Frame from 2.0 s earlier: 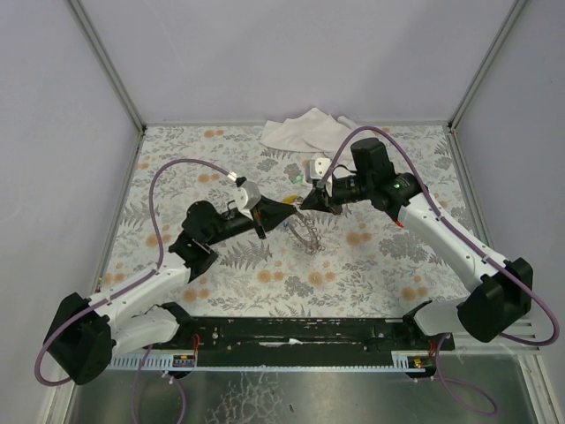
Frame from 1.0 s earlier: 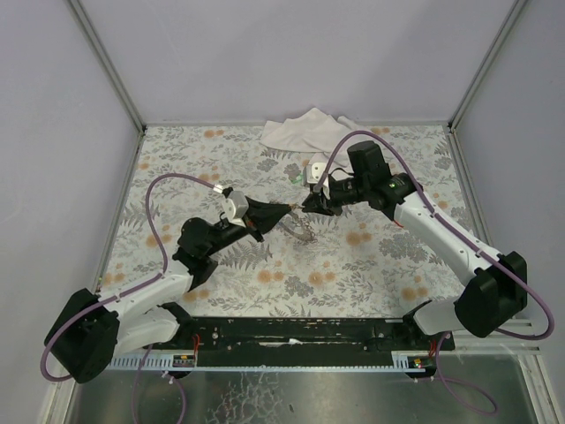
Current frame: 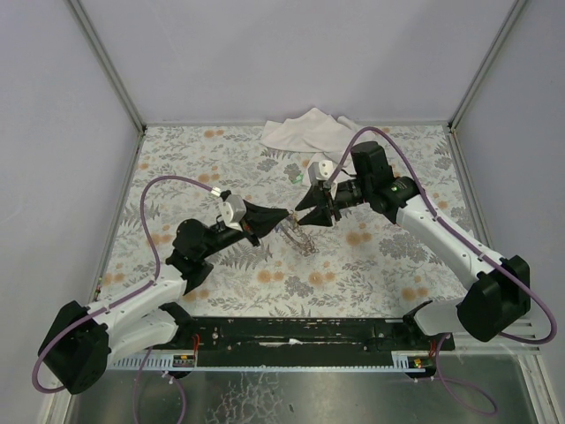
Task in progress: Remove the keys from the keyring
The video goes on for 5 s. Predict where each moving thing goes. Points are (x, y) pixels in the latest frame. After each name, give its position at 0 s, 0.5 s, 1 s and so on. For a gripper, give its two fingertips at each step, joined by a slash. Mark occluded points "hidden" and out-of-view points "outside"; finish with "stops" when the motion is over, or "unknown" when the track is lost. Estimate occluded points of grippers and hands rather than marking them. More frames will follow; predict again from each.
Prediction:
robot's left gripper: (288, 210)/(289, 210) (289, 211)/(290, 212) (290, 211)/(290, 212) (290, 211)/(290, 211) (288, 213)/(289, 214) (286, 215)/(288, 219) (281, 214)/(288, 226) (294, 206)/(298, 218) (296, 214)/(298, 223) (299, 215)/(300, 220) (300, 220)/(300, 221)
robot's right gripper: (298, 223)/(295, 210) (296, 218)/(295, 209) (294, 222)/(292, 210) (291, 224)/(290, 212) (291, 221)/(291, 221) (296, 218)/(296, 218) (300, 220)/(300, 220) stops

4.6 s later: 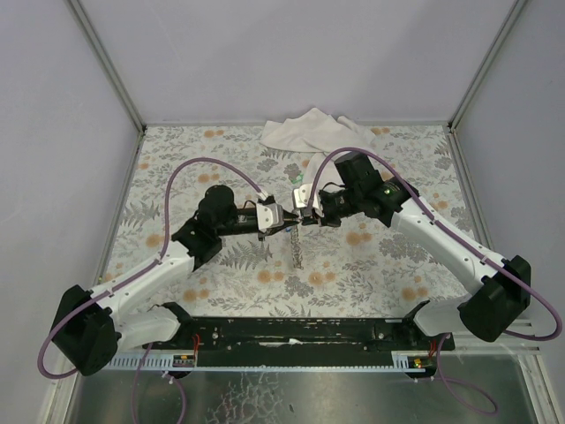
robot's left gripper: (299, 217)/(300, 221) (300, 220)/(300, 220) (294, 220)/(294, 221) (292, 221)/(292, 222) (288, 218)/(288, 219) (286, 215)/(289, 222) (301, 215)/(302, 223) (292, 219)/(293, 227) (297, 221)/(298, 231) (300, 225)/(300, 232) (301, 228)/(301, 228)

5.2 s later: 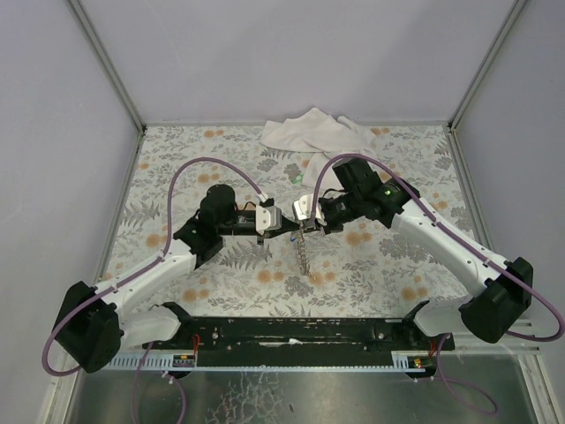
large metal keyring with small rings and keys: (302, 250) (306, 243) (301, 245) (303, 247) (305, 248) (305, 248) (304, 248) (300, 248) (294, 241) (286, 230) (285, 229)
robot's left gripper: (301, 227)/(301, 228) (293, 224)/(293, 224) (291, 218)/(294, 228) (301, 213)/(303, 223) (303, 222)/(303, 230) (303, 225)/(303, 226) (299, 225)/(299, 226) (295, 229)/(295, 230) (286, 218)/(286, 219) (274, 209)/(275, 209) (268, 211)/(269, 211)
robot's right gripper: (304, 229)/(304, 229) (306, 223)/(306, 223) (306, 223)/(306, 223) (306, 225)/(306, 225) (306, 225)/(306, 225) (306, 227)/(306, 227) (305, 226)/(305, 226) (306, 231)/(306, 231) (315, 211)/(315, 211) (298, 197)/(298, 197) (288, 186)/(292, 183)

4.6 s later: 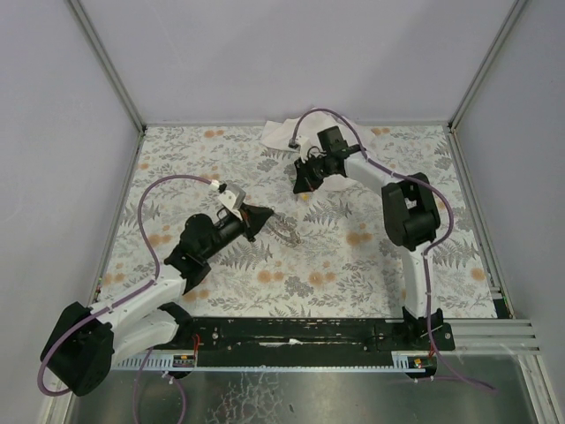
large metal keyring with small rings and keys: (283, 229) (286, 230) (288, 230) (290, 231) (292, 232) (294, 232) (296, 233) (298, 234) (300, 235) stops
yellow-tagged key: (302, 196) (301, 196) (300, 196) (298, 195) (297, 195) (296, 195) (295, 194) (294, 194) stops
robot's left gripper: (272, 208)/(273, 209) (268, 211)/(269, 211) (268, 215)/(269, 215) (270, 217)/(270, 218) (272, 217)/(273, 218) (285, 202)/(286, 202) (294, 206)/(295, 206) (301, 208)/(302, 208) (297, 206)/(304, 204) (279, 230)/(293, 240) (293, 237)/(301, 245)
robot's right gripper: (295, 191)/(295, 191) (287, 185)/(294, 180) (301, 182)/(307, 172) (330, 194)/(341, 174) (329, 218)/(332, 196) (310, 231)/(314, 206) (305, 225)/(314, 201) (305, 223)/(310, 209) (307, 224)/(307, 224) (308, 233)/(308, 233) (310, 235)/(310, 234)

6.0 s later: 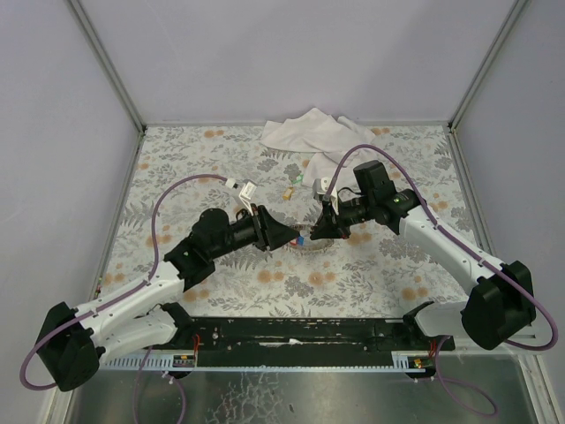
large metal keyring with small rings and keys: (309, 238) (309, 238) (310, 238) (310, 239) (311, 241) (312, 243) (312, 245) (313, 246) (314, 248) stops
robot's left gripper: (294, 230)/(299, 232) (294, 230)/(300, 231) (296, 229)/(301, 230) (295, 228)/(303, 229) (298, 227)/(304, 227) (298, 226)/(303, 227) (302, 218)/(305, 219) (299, 220)/(303, 221) (288, 216)/(297, 225) (298, 230)/(305, 241) (301, 242)/(305, 248)
robot's right gripper: (311, 235)/(311, 234) (311, 234)/(311, 234) (312, 234)/(312, 234) (312, 235)/(312, 235) (313, 235)/(313, 235) (312, 235)/(312, 235) (312, 235)/(312, 235) (313, 236)/(313, 236) (318, 239)/(318, 239) (321, 247)/(321, 247) (321, 249)/(321, 249)

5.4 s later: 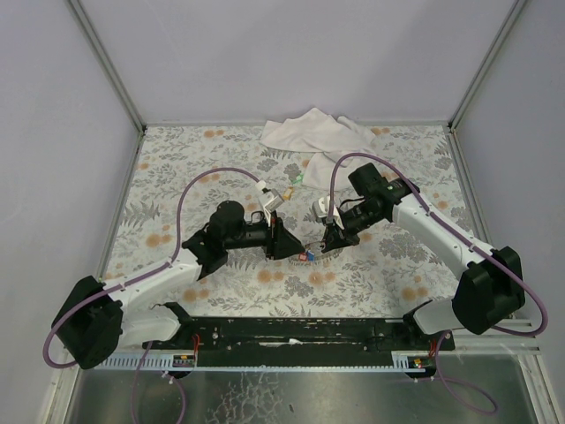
robot's left gripper: (302, 242)/(305, 246) (300, 242)/(303, 246) (300, 241)/(303, 244) (303, 237)/(308, 241) (304, 238)/(308, 242) (304, 237)/(309, 244) (304, 239)/(309, 251) (301, 236)/(304, 254) (310, 240)/(309, 256) (315, 243)/(312, 254) (315, 246)/(311, 257)

